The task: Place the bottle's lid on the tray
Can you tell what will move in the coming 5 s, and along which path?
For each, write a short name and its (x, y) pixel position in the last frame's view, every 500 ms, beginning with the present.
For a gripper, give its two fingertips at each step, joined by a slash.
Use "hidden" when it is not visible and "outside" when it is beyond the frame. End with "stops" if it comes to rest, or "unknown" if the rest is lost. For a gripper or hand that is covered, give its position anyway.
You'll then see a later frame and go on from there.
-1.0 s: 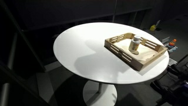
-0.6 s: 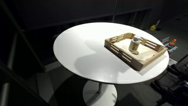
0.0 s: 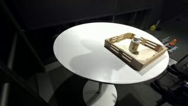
black robot gripper: outside outside (159, 6)/(165, 6) (151, 16)/(159, 13) (147, 20)/(155, 18) (141, 29)/(150, 27) (139, 34)/(148, 31) (137, 37)/(145, 33) (133, 39)/(141, 35) (133, 39)/(140, 35) (133, 38)/(139, 35)

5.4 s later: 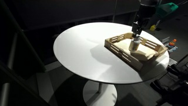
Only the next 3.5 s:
white bottle lid: (137, 38) (137, 38) (137, 37) (140, 32) (141, 29) (142, 31) hidden hidden
black robot gripper: (134, 37)/(139, 35) (134, 38)/(138, 36) (135, 38)/(138, 36) (136, 33)/(140, 31) (138, 30)/(142, 28) (139, 32)/(143, 30) (136, 36)/(143, 33) (137, 30)/(147, 26)

